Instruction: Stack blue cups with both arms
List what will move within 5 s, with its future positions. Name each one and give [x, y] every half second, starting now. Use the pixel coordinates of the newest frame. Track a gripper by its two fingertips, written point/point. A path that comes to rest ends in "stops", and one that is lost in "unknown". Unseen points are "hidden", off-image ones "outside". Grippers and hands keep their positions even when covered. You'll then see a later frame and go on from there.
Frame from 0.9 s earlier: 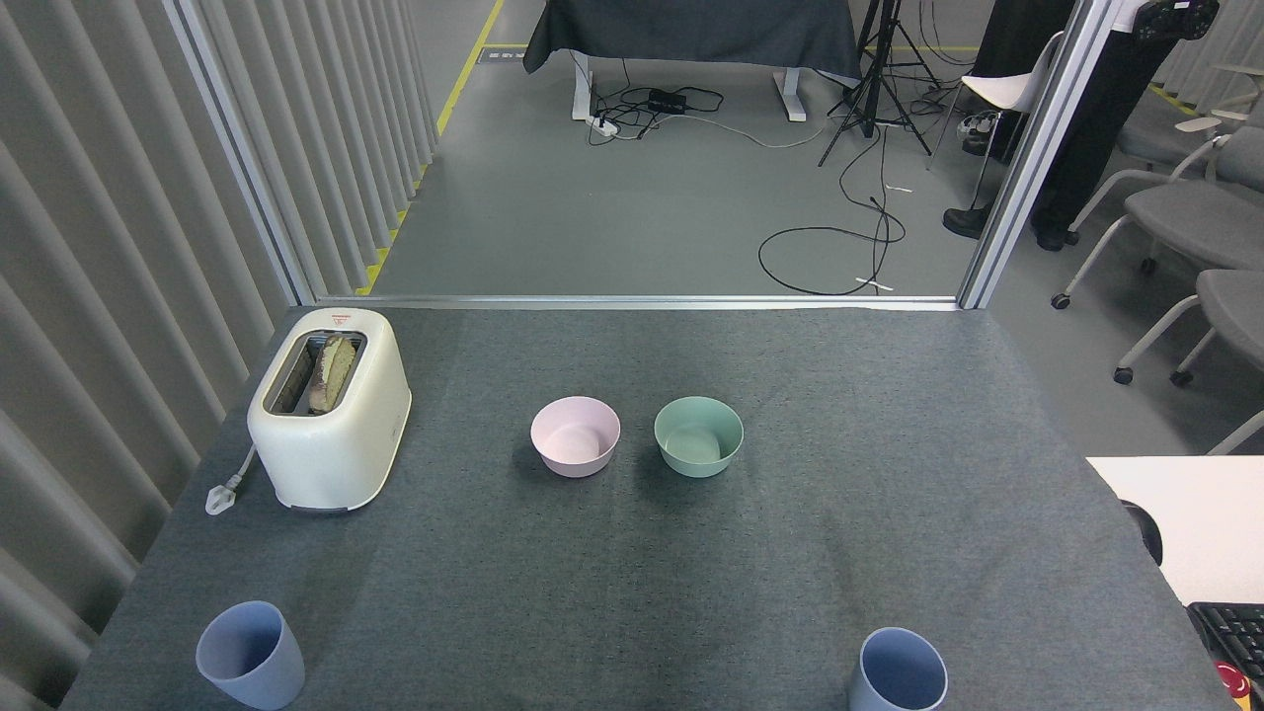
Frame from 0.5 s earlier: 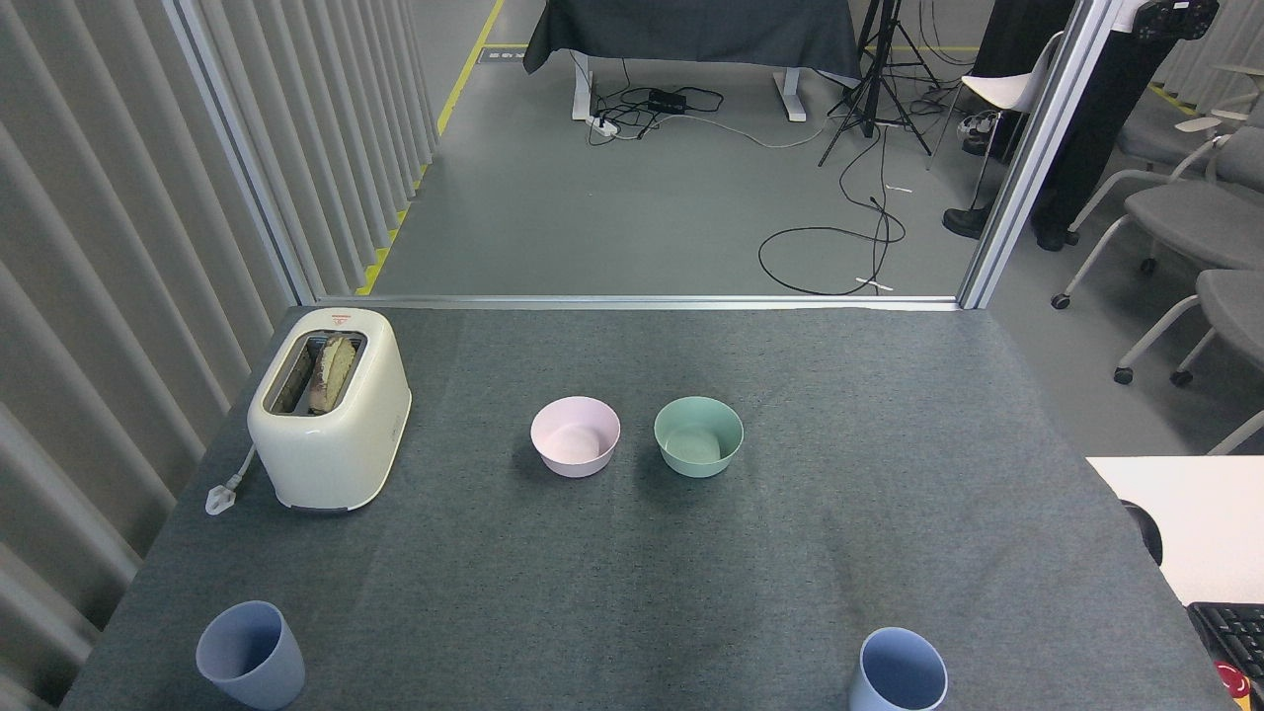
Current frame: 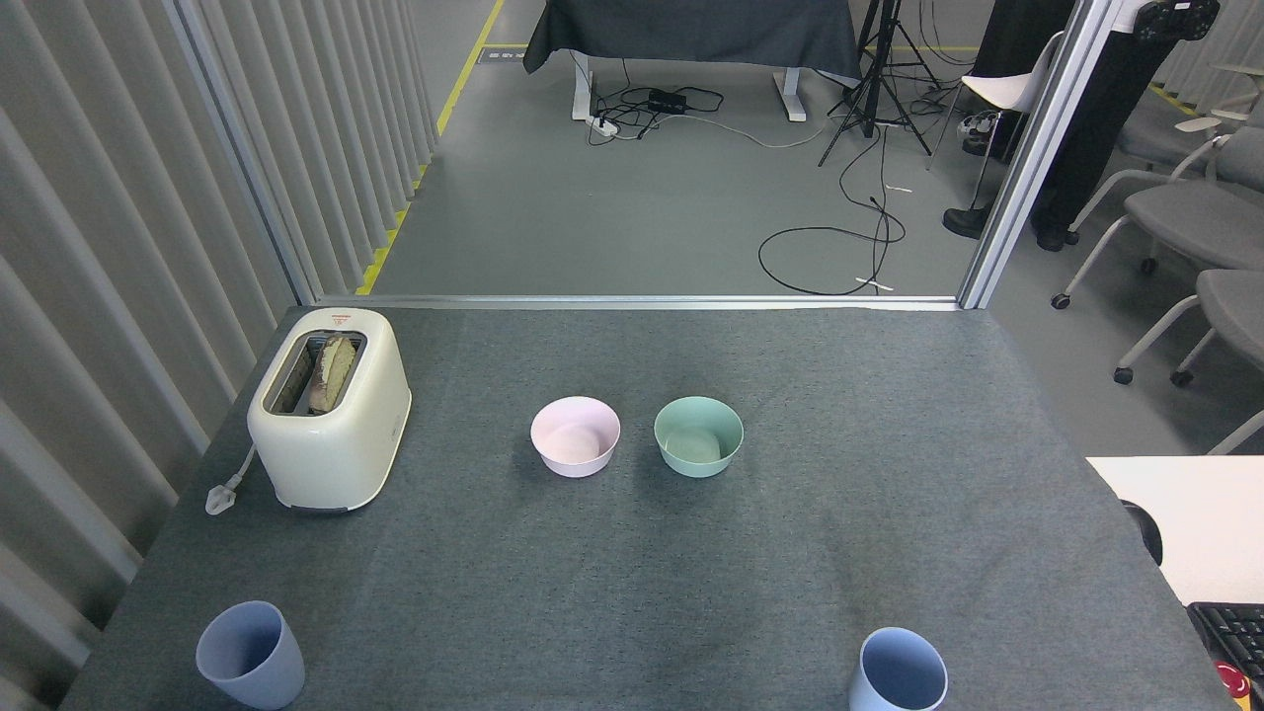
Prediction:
blue cup: [251, 656] [251, 656] [251, 656] [257, 644] [251, 648] [318, 622] [504, 604] [580, 623] [607, 630] stops
robot's left gripper: outside outside/[330, 704] [238, 699]/[330, 679] [240, 673]/[329, 652] [230, 671]/[316, 650] [271, 636]/[316, 627] [522, 607]/[561, 618] [603, 629]/[647, 651] [576, 634]/[651, 665] [555, 699]/outside outside

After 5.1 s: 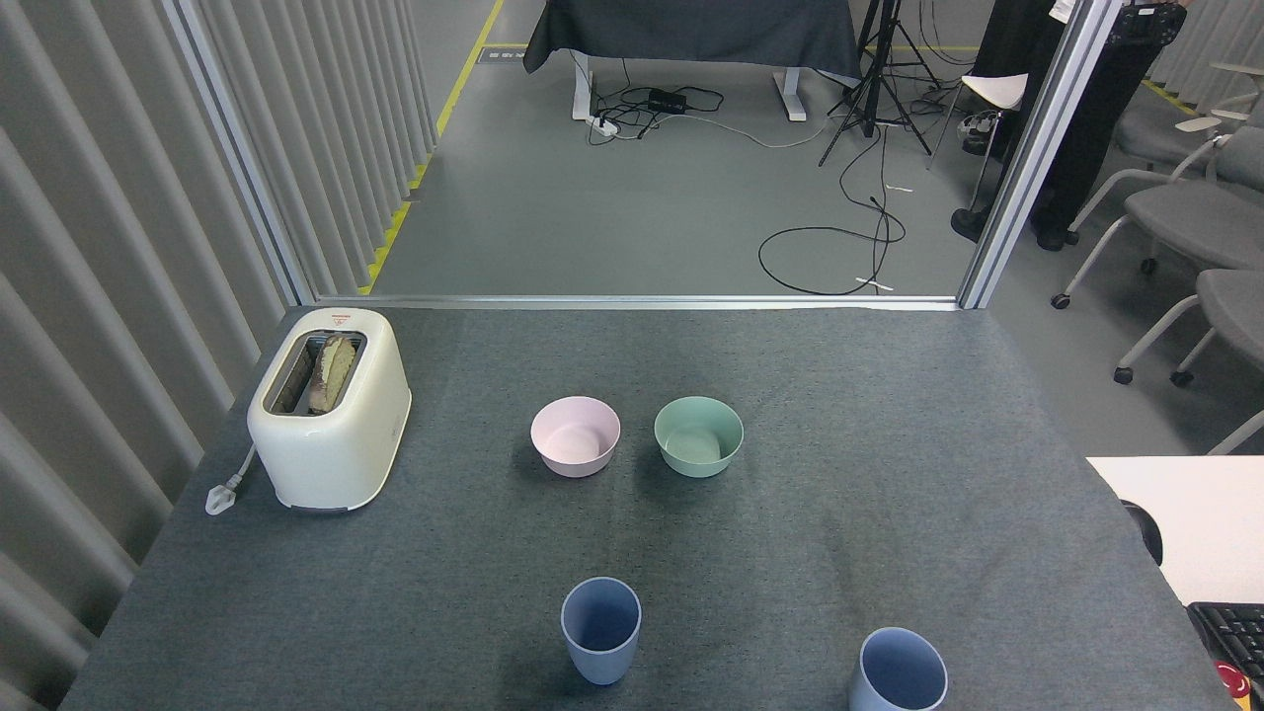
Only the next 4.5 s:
blue cup: [899, 675] [899, 675] [887, 672] [833, 573] [632, 532] [585, 561] [593, 575] [597, 585] [602, 600] [599, 606]
robot's right gripper: outside [937, 700]/outside [890, 655]/[837, 671] [858, 569]/[819, 581] [612, 483]/[568, 511] [585, 538]/[539, 569] [594, 553]/[548, 583] [599, 564]/[553, 595] [625, 574]/[552, 621] [658, 499]/[576, 542]

